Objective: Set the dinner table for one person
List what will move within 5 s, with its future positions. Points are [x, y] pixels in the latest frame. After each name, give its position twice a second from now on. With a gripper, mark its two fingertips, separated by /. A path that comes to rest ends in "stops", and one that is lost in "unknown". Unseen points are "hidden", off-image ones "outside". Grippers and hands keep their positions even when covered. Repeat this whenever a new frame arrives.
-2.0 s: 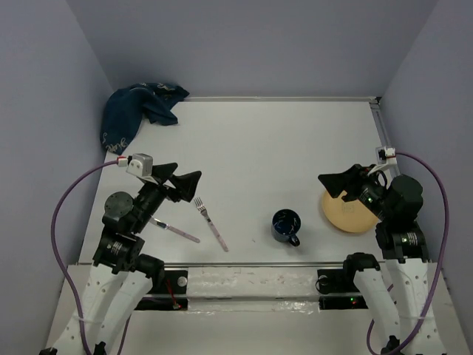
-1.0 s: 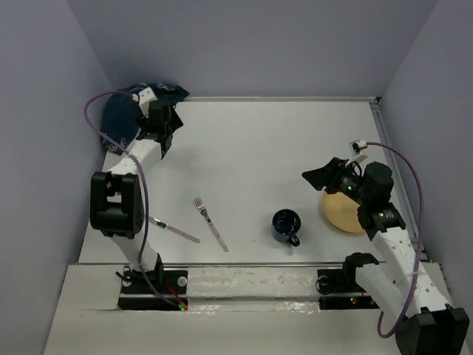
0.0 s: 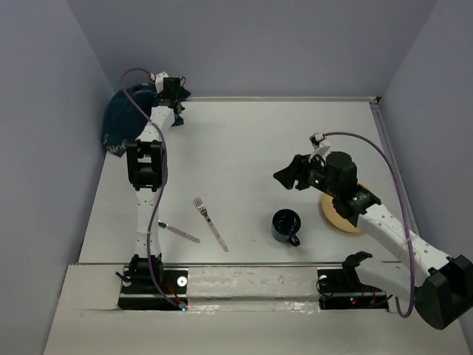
dark blue cloth placemat: [138, 115] [224, 138] [253, 145] stops
robot's left gripper: [174, 110]/[174, 110] [250, 120]/[269, 119] [208, 152]/[227, 147] [203, 191]/[218, 188] [211, 198]/[225, 197] [212, 196]/[224, 195] [216, 191]/[227, 189] [215, 194]/[226, 192] [219, 192]/[219, 192] [217, 163]/[217, 163] [212, 162]/[212, 162]
robot's right gripper: [273, 175]/[282, 172] [292, 164]/[304, 163] [300, 165]/[308, 166] [316, 153]/[327, 158] [320, 155]/[329, 160] [314, 151]/[320, 155] [315, 153]/[317, 154] [316, 156]/[317, 157] [317, 157]/[318, 157] [322, 150]/[322, 150] [310, 155]/[321, 161]

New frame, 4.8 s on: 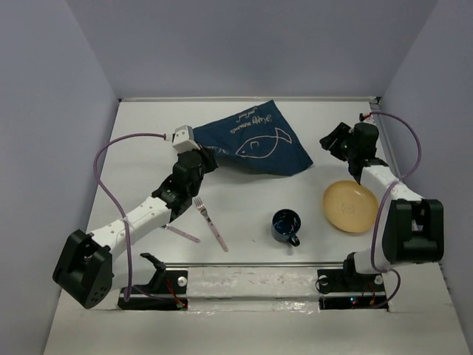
dark blue cloth placemat: [253, 141] [248, 145] [248, 144] [259, 130] [260, 135] [257, 114] [253, 112] [250, 145] [252, 154] [252, 158] [252, 158]
robot's left gripper: [212, 150]/[212, 150] [210, 165]/[210, 165] [211, 164]/[211, 164] [193, 111]/[193, 111] [175, 94]/[175, 94] [185, 71]/[185, 71] [183, 119]/[183, 119] [189, 169]/[189, 169] [189, 179]/[189, 179] [185, 186]/[192, 181] [177, 174]/[187, 169]
robot's right gripper: [320, 141]/[329, 146] [307, 163]/[313, 167] [310, 159]/[310, 159] [340, 115]/[340, 115] [361, 102]/[361, 102] [334, 87]/[334, 87] [324, 118]/[324, 118] [311, 168]/[311, 168] [311, 185]/[311, 185] [310, 187]/[312, 188] [303, 182]/[309, 184]

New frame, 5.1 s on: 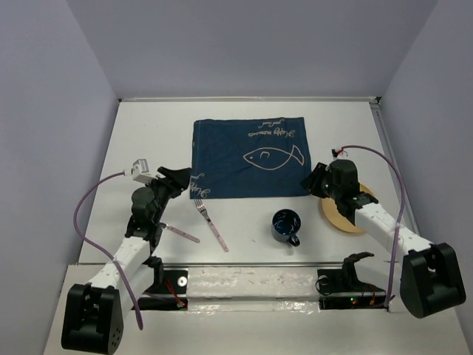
yellow plate: [350, 206] [350, 206] [351, 207] [353, 212] [337, 184] [275, 157] [251, 150] [248, 153] stops
robot's left gripper: [180, 173]/[190, 167] [180, 149]/[196, 154] [186, 167]/[206, 176] [188, 171]/[209, 182] [179, 171]/[201, 180] [152, 170]/[178, 173] stops
robot's right gripper: [301, 183]/[305, 184] [317, 185]/[323, 186] [320, 197]/[327, 200] [324, 199]/[324, 199] [311, 168]/[311, 168] [234, 146]/[234, 146] [230, 157]/[230, 157] [228, 167]/[230, 166] [236, 164]/[247, 158] [286, 207]/[299, 207] [297, 219]/[297, 219]

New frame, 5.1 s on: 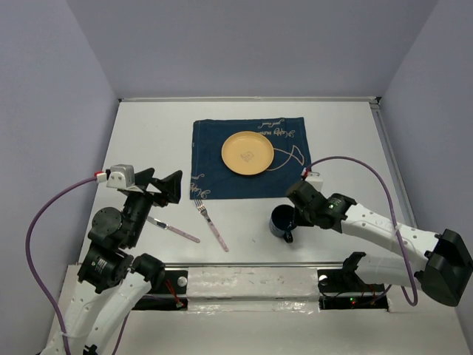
dark blue mug: [283, 222] [289, 165] [294, 120] [294, 120] [292, 123] hidden [292, 123] stops
pink-handled fork: [211, 224] [211, 224] [211, 224] [211, 224] [211, 224] [211, 224] [211, 224] [210, 223] [211, 210] [209, 166] [214, 156]
robot's left gripper: [154, 168]/[180, 170] [154, 168]/[181, 170] [154, 168]/[180, 170] [154, 168]/[180, 170] [155, 167]/[181, 169] [152, 165]/[178, 166] [147, 165]/[174, 163] [145, 165]/[171, 162] [138, 165]/[165, 160] [135, 164]/[162, 159] [139, 166]/[165, 165]
robot's right gripper: [297, 218]/[297, 218] [311, 138]/[311, 138] [309, 120]/[309, 120] [306, 122]/[306, 122] [299, 120]/[307, 121] [253, 144]/[263, 142] [219, 224]/[228, 217] [212, 229]/[213, 229] [211, 214]/[211, 214] [206, 163]/[206, 163] [214, 159]/[214, 159]

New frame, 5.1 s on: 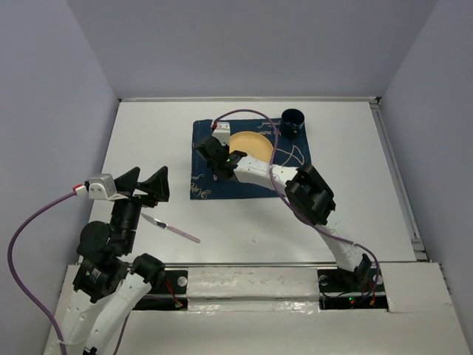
pink-handled knife: [171, 228] [171, 228] [171, 228] [171, 228] [171, 228] [177, 220] [208, 183] [239, 146] [280, 142] [280, 146] [279, 147]
robot's right gripper: [215, 157]/[215, 157] [214, 162]/[214, 162] [210, 160]/[216, 160] [193, 203]/[201, 197] [184, 232]/[191, 224] [183, 237]/[186, 233] [189, 234]/[189, 234] [239, 166]/[239, 166] [282, 157]/[282, 157] stops

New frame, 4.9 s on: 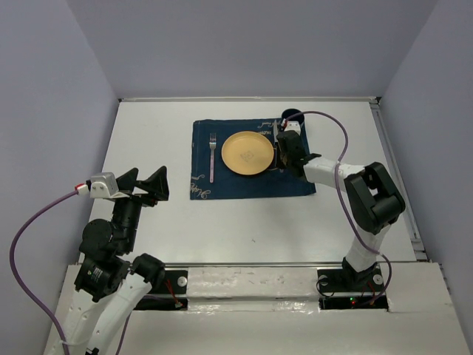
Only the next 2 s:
robot's right gripper: [281, 158]/[281, 158] [284, 161]/[284, 161] [283, 163]/[285, 163] [281, 147]/[288, 147] [311, 153]/[332, 148]

